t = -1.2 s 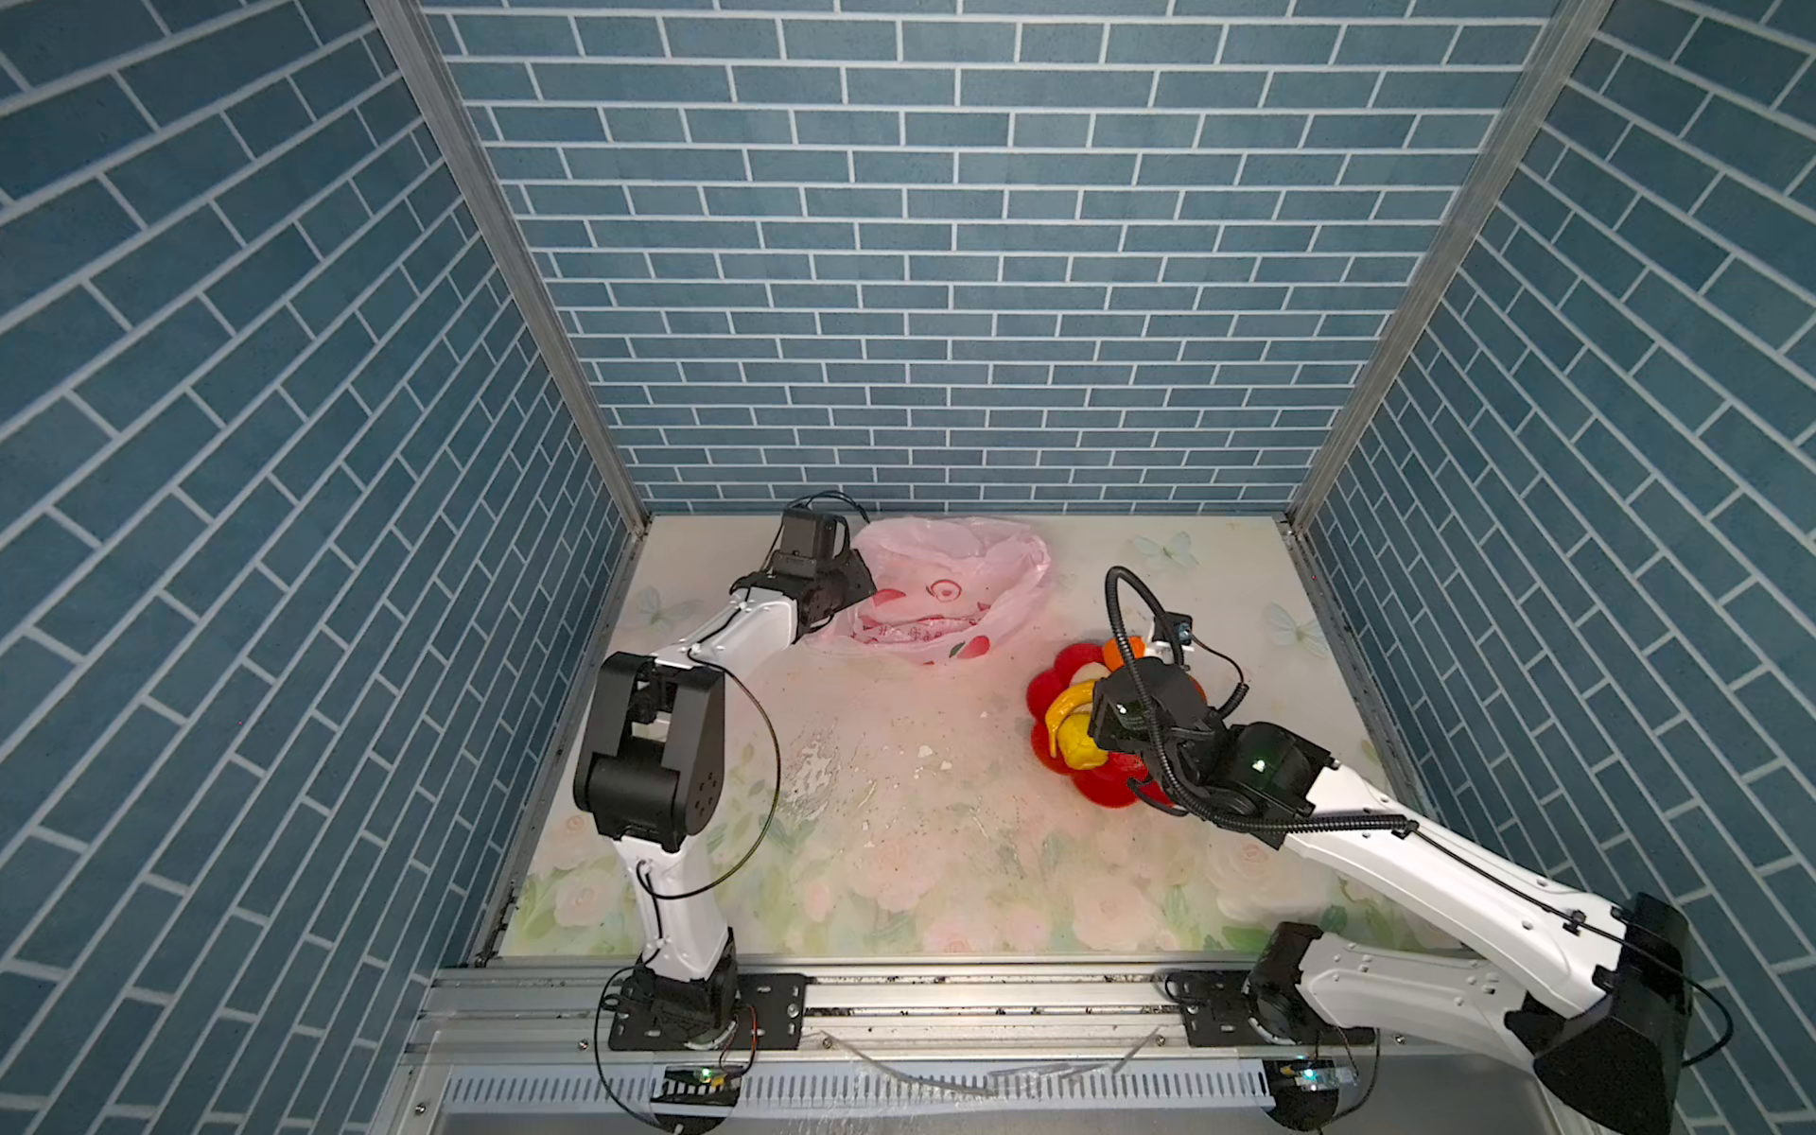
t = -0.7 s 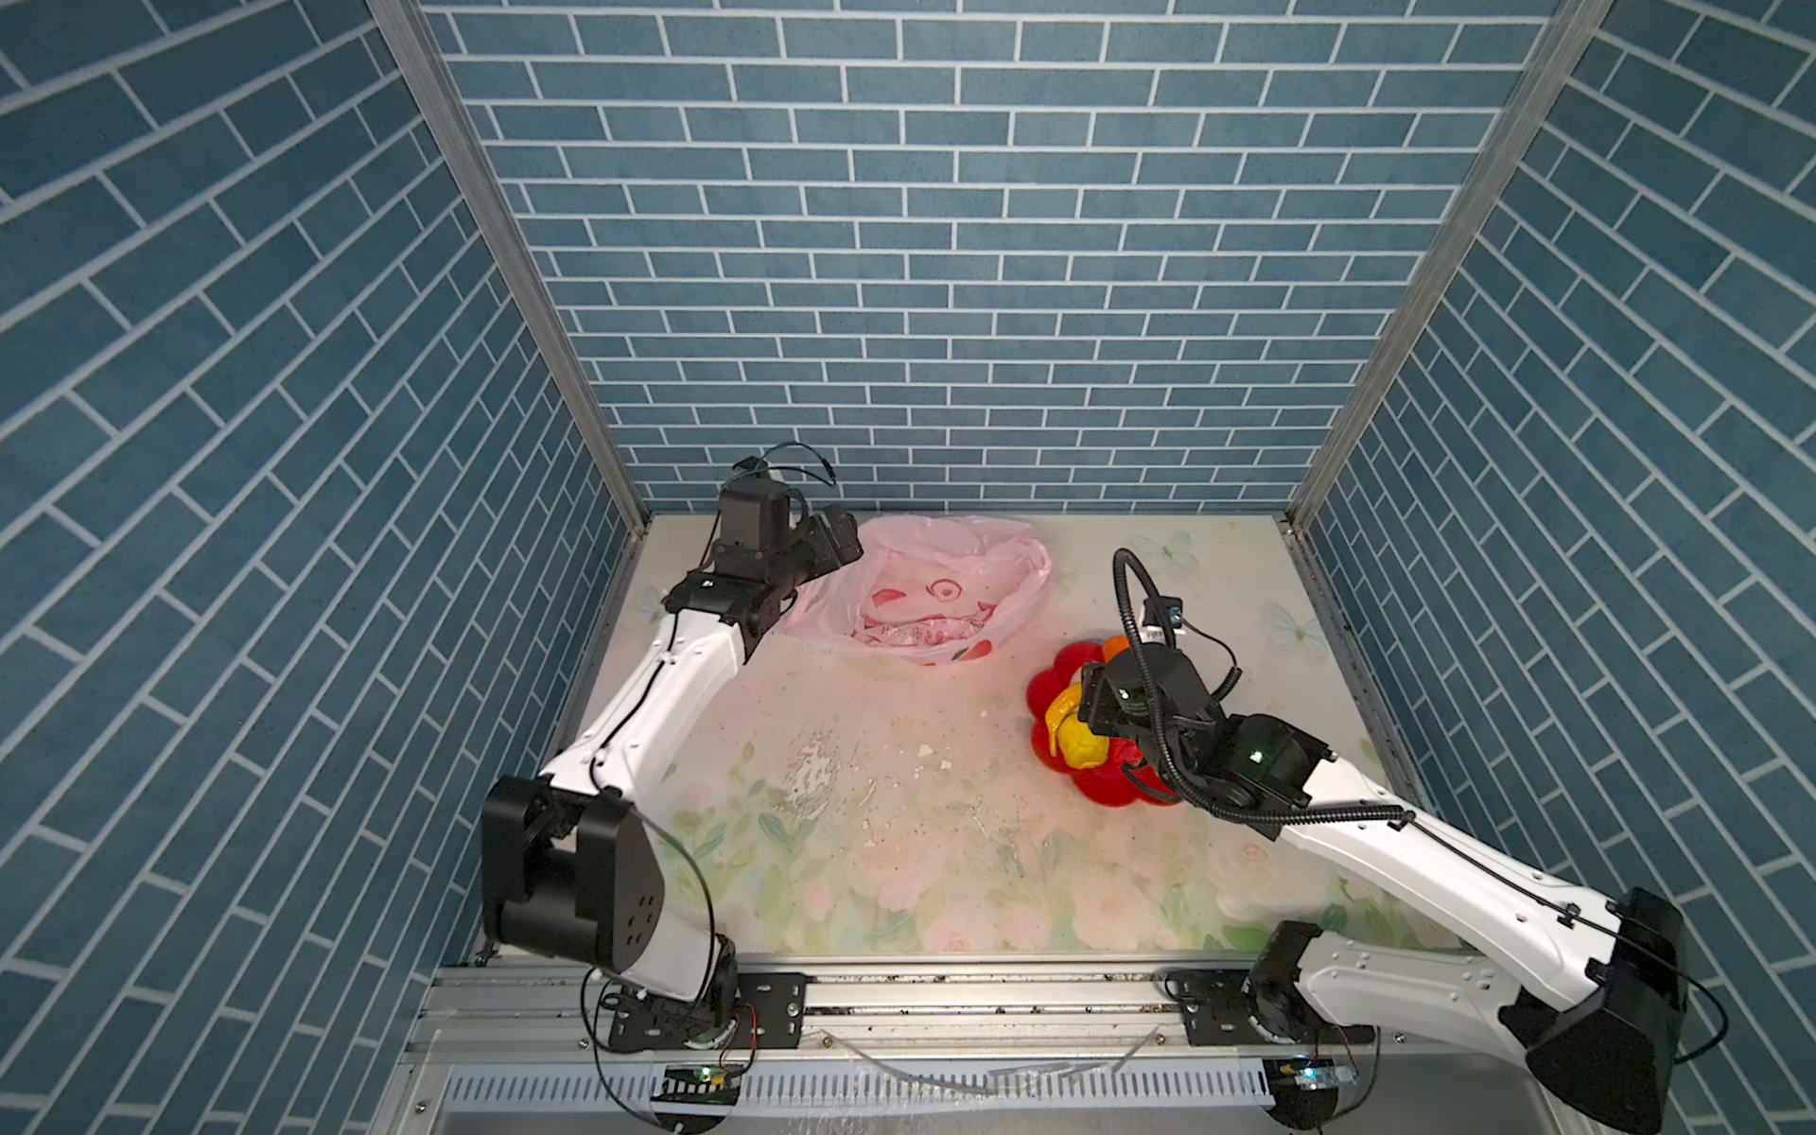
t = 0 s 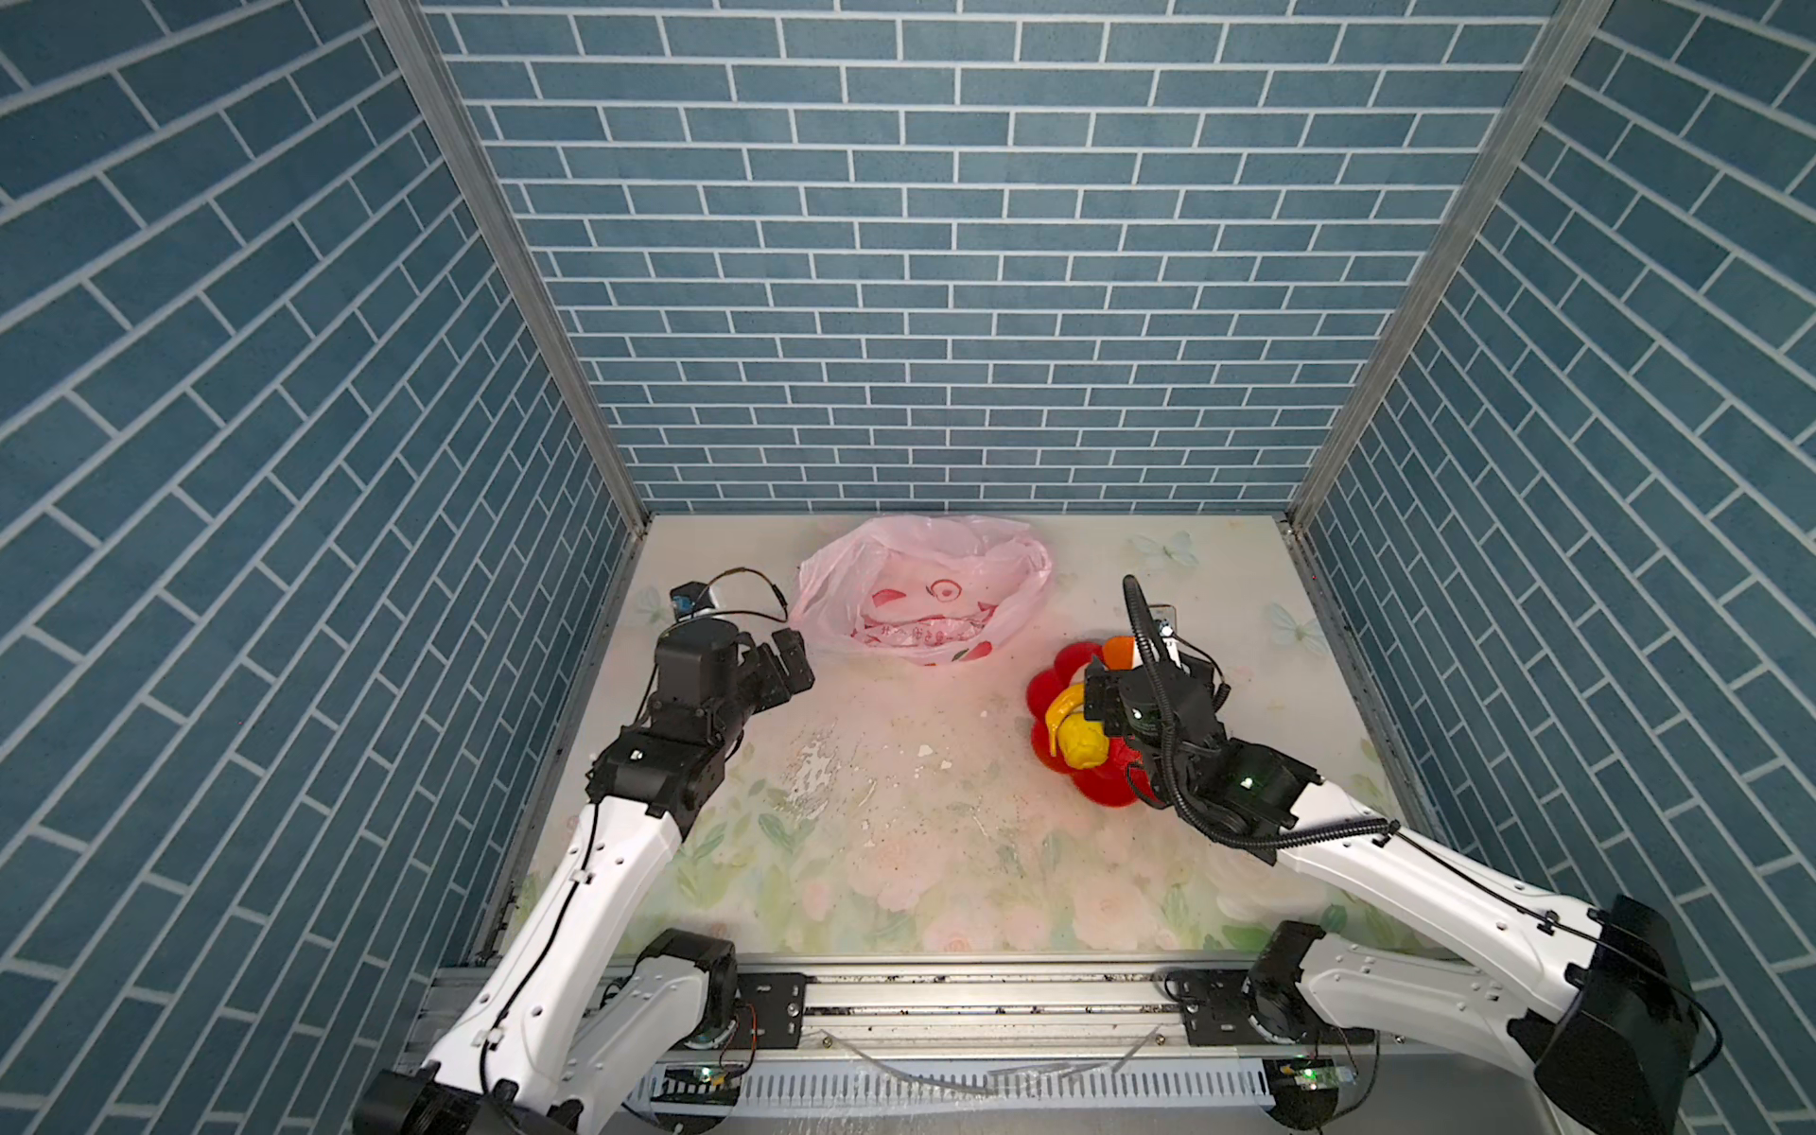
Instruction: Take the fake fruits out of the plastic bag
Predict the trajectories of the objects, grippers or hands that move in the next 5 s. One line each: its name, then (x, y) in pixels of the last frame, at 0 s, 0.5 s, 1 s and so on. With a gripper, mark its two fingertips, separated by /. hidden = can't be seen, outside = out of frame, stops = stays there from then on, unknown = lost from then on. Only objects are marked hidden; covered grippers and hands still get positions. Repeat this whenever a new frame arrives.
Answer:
robot's left gripper: (729, 664)/(800, 637) (689, 715)/(763, 690) (687, 688)/(762, 678) (678, 673)/(751, 662) (682, 670)/(753, 660) (696, 668)/(766, 661) stops
robot's right gripper: (1096, 659)/(1170, 655) (1120, 667)/(1198, 670) (1165, 660)/(1246, 674) (1244, 673)/(1326, 700) (1266, 690)/(1345, 719) (1239, 677)/(1313, 698) (1225, 670)/(1295, 687) stops

